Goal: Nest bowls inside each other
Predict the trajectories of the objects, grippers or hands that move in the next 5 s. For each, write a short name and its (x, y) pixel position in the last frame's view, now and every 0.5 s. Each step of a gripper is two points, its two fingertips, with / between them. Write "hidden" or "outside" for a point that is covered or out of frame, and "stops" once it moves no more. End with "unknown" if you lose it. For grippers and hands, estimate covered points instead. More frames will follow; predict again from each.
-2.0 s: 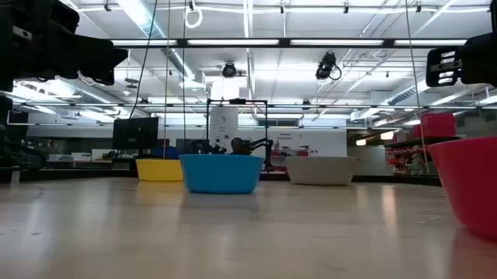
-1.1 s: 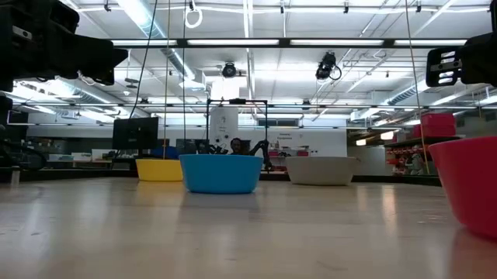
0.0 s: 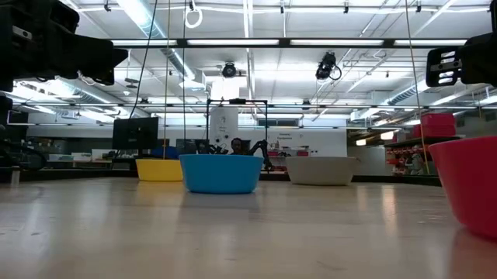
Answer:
blue bowl: (222, 173) (222, 173) (222, 173) (222, 173) (222, 173) (222, 173) (222, 173) (222, 173) (227, 171) (229, 160) (242, 138)
robot's left gripper: (127, 56)/(113, 48) (127, 43)/(113, 31) (127, 46)/(113, 33) (127, 48)/(113, 35) (132, 52)/(120, 40) (138, 78)/(132, 70) (141, 93)/(137, 88) stops
robot's right gripper: (475, 49)/(472, 50) (486, 10)/(483, 12) outside outside (403, 49)/(402, 50) (359, 83)/(357, 88) (273, 121)/(274, 131) (244, 130)/(247, 139) (241, 162)/(246, 168) (234, 158)/(234, 159) (249, 118)/(249, 118)

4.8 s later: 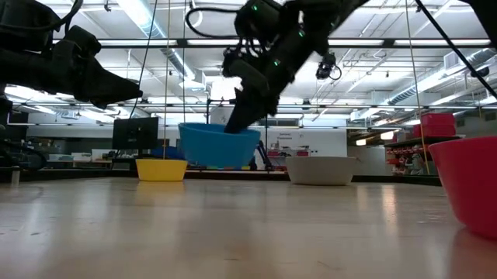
blue bowl: (219, 146) (276, 126) (314, 153) hidden hidden hidden hidden hidden hidden hidden hidden
red bowl: (475, 184) (475, 184) (475, 184) (475, 184) (475, 184) (475, 184) (475, 184) (475, 184) (474, 185) (473, 185) (461, 161)
robot's right gripper: (228, 128)/(228, 128) (286, 109)/(286, 109) (321, 143)/(321, 143) (319, 151)/(322, 150) (305, 138)/(311, 139) (377, 107)/(376, 117) (481, 73)/(470, 102) outside outside outside outside

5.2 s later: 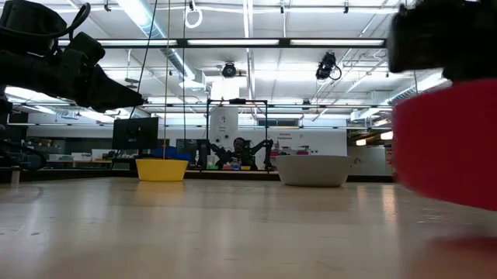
red bowl: (454, 144) (296, 132) (309, 139) (318, 149) (318, 161) hidden hidden hidden hidden hidden hidden
yellow bowl: (162, 170) (162, 170) (162, 170) (162, 170) (162, 170) (162, 170) (162, 170) (162, 170) (166, 166) (190, 150) (214, 133)
robot's left gripper: (142, 104)/(140, 100) (142, 105)/(140, 101) (142, 105)/(140, 101) (142, 106)/(140, 101) (142, 106)/(140, 101) (142, 103)/(141, 99) (138, 127)/(140, 126) (159, 145)/(163, 148) (156, 168)/(160, 171) (185, 158)/(185, 158) (223, 128)/(223, 128)
robot's right gripper: (451, 172)/(451, 172) (305, 118)/(305, 118) (322, 126)/(322, 126) (335, 147)/(335, 147) (327, 157)/(331, 157) (288, 123)/(297, 125) (246, 118)/(252, 123) (262, 123)/(265, 127) (263, 116)/(265, 119) (244, 47)/(244, 55) outside

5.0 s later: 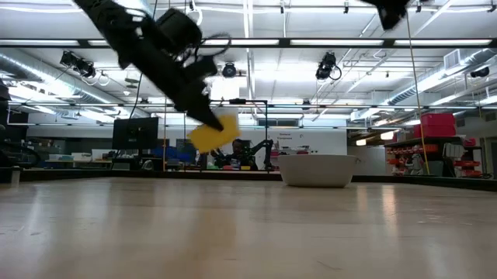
yellow bowl: (214, 133) (283, 110) (312, 134) (312, 143) (311, 151) (310, 158) (310, 161) stops
robot's left gripper: (223, 128)/(223, 128) (296, 114)/(296, 114) (320, 127)/(321, 127) (313, 153)/(313, 153) (312, 154)/(313, 155) (321, 127)/(323, 128) (254, 146)/(247, 142) (122, 80)/(84, 46) outside outside outside
robot's right gripper: outside (393, 56)/(386, 65) (402, 66)/(393, 74) (401, 65)/(393, 73) (400, 66)/(392, 73) (400, 66)/(392, 74) (406, 65)/(397, 73) (410, 60)/(400, 69) (405, 61)/(396, 70) stops

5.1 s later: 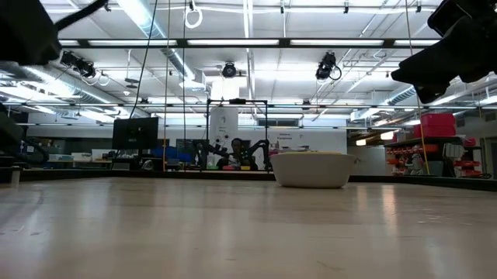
purple bowl: hidden hidden (274, 84) (288, 97) (296, 135) (291, 149) (290, 150) (290, 150) (290, 150) (290, 152) (289, 160)
large beige bowl: (312, 170) (312, 170) (312, 170) (312, 170) (309, 169) (298, 170) stops
robot's left gripper: outside outside (277, 83)/(277, 83) (290, 106)/(290, 106) (303, 136)/(303, 136) (289, 150)/(289, 150) (292, 136)/(293, 137) (327, 106)/(329, 105) (338, 121)/(339, 121) (340, 133)/(340, 133) (336, 138)/(337, 138)
robot's right gripper: (404, 62)/(395, 71) (403, 64)/(395, 72) (401, 64)/(394, 71) (399, 69)/(392, 75) (400, 78)/(393, 83) (399, 77)/(393, 83) (397, 80)/(392, 85) (398, 82)/(392, 87) (399, 90)/(394, 94) stops

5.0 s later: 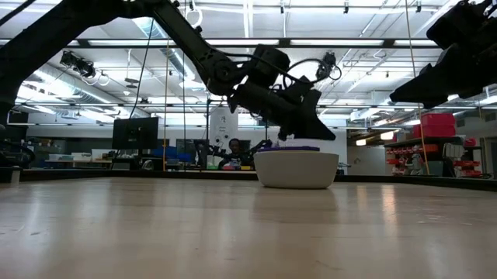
robot's left gripper: (336, 138)/(337, 138) (289, 101)/(289, 101) (146, 64)/(146, 64) (112, 79)/(112, 79) (112, 81)/(111, 81) (111, 75)/(109, 73) (127, 81)/(126, 79) (112, 79)/(110, 77) stops
robot's right gripper: (399, 90)/(394, 94) (405, 88)/(400, 92) (412, 67)/(406, 73) (411, 62)/(404, 69) (471, 19)/(456, 28) (487, 24)/(468, 33) (397, 70)/(393, 74) (393, 87)/(389, 90) (392, 91)/(388, 94) stops

